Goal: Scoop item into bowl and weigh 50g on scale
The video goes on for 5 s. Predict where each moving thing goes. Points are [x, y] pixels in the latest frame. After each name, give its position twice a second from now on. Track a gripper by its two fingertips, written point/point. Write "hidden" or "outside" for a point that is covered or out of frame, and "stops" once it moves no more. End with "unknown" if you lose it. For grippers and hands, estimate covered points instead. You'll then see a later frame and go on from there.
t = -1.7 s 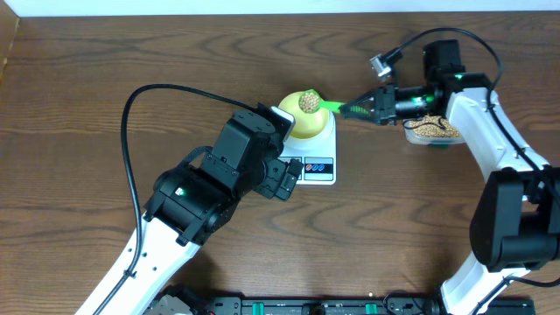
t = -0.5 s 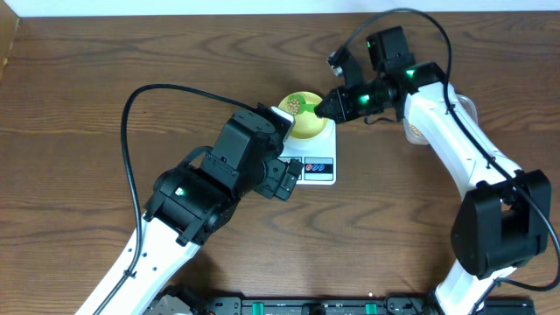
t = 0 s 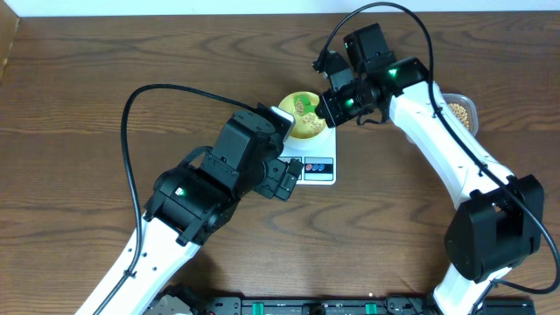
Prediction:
green plastic scoop: [309, 107] [310, 107] [311, 104] [314, 100] hidden hidden hidden [453, 117] [449, 124] stops
robot's right gripper: [320, 111]/[320, 111] [324, 108]/[324, 108] [322, 109]/[322, 109] [325, 105]/[325, 105] [338, 97]/[338, 97] [449, 112]/[449, 112] [465, 116]/[465, 116] [450, 119]/[450, 119] [438, 129]/[438, 129] [444, 132]/[444, 132] [453, 128]/[453, 128]

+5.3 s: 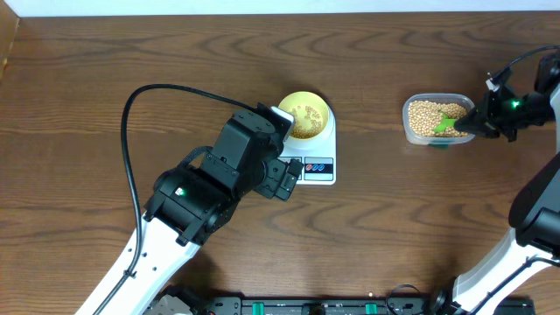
green plastic scoop: [449, 123] [443, 124] [439, 123] [447, 115] [455, 107] [456, 94] [382, 93] [329, 106] [317, 101] [318, 104] [312, 109]
robot's right gripper: [457, 126]/[457, 126] [449, 130]/[449, 130] [447, 127]/[447, 127] [467, 126]/[467, 126] [468, 120]/[468, 120] [466, 106]/[466, 106] [394, 103]/[394, 103] [344, 115]/[344, 115] [332, 105]/[332, 105] [334, 109]/[334, 109] [322, 116]/[322, 116]

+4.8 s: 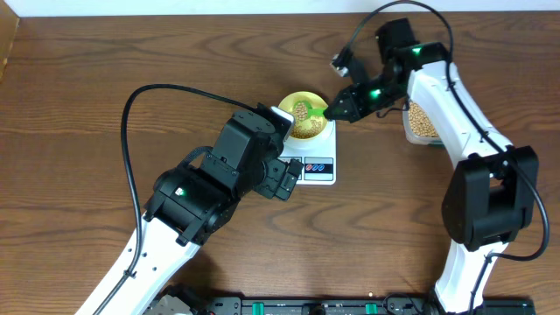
green plastic scoop: [313, 111] [309, 107] [309, 101] [314, 94] [321, 87] [319, 89] [344, 87] [380, 96] [417, 109] [453, 121] [454, 126]
robot's right gripper: [326, 114]/[326, 114] [321, 111]/[321, 111] [320, 104]/[320, 104] [330, 100]/[330, 100] [334, 94]/[334, 94] [332, 96]/[332, 96] [353, 99]/[353, 99] [432, 95]/[432, 95] [445, 117]/[445, 117] [450, 123]/[450, 123] [447, 130]/[447, 130]

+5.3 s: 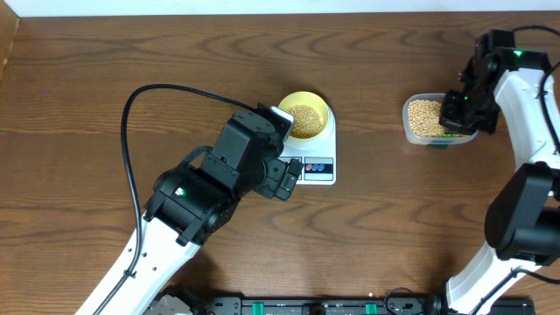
green plastic scoop: [452, 128] [448, 128] [447, 122] [439, 118] [441, 119] [448, 117] [446, 105] [430, 94] [368, 99] [328, 110] [319, 111]
robot's right gripper: [449, 130]/[449, 130] [447, 131]/[447, 131] [453, 124]/[453, 124] [445, 123]/[445, 123] [450, 126]/[450, 126] [460, 127]/[460, 127] [460, 116]/[460, 116] [441, 102]/[441, 102] [375, 105]/[375, 105] [339, 119]/[339, 119] [336, 105]/[336, 105]

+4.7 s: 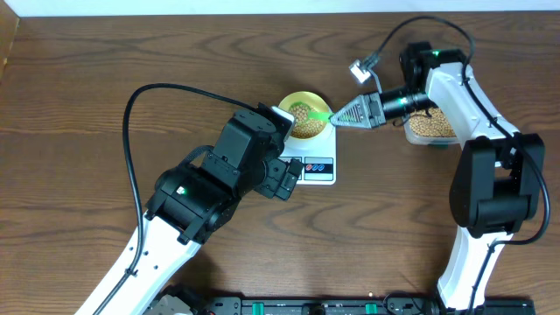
green plastic scoop: [318, 116] [320, 107] [319, 103] [319, 105] [317, 108] [315, 104] stops
robot's right gripper: [333, 120]/[333, 120] [337, 105]/[337, 105] [332, 107]/[332, 107] [333, 108]/[333, 108] [331, 113]/[331, 113] [328, 107]/[328, 107] [322, 106]/[322, 106] stops

